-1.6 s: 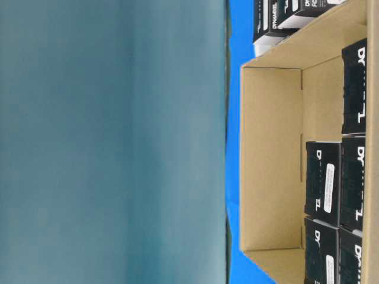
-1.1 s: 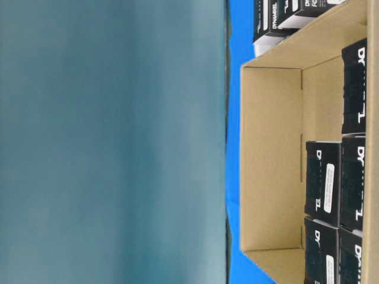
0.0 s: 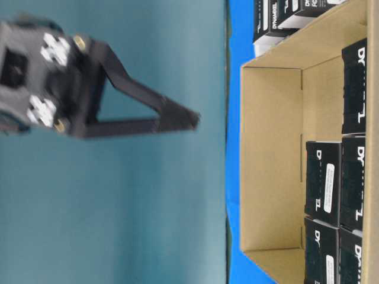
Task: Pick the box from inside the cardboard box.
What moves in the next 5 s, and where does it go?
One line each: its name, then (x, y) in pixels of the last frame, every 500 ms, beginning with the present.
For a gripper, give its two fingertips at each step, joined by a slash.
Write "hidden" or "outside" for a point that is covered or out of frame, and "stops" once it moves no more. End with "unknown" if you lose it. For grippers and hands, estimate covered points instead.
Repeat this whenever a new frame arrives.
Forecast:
black and white Dynamixel box: (329, 182) (329, 182) (329, 182) (329, 182) (329, 182) (325, 182) (318, 179) (317, 178) (312, 171) (233, 141) (192, 53)
black robot gripper: (198, 120)/(194, 121) (240, 141)/(233, 141) (282, 162)/(272, 161) (316, 176)/(301, 174) (339, 181)/(318, 178) (337, 181)/(318, 178) (325, 178)/(308, 175) (337, 176)/(320, 174) (334, 173)/(317, 171) (243, 143)/(233, 143) (192, 48)/(185, 53)

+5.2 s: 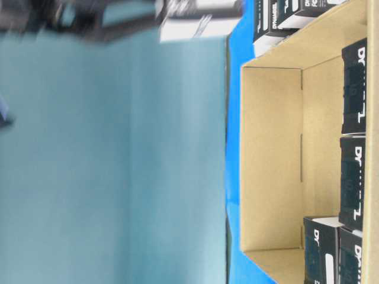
black and white Dynamixel box: (200, 11) hidden hidden (324, 2) stops
black and white Dynamixel box: (304, 9) (304, 9) (300, 11) (296, 13) stops

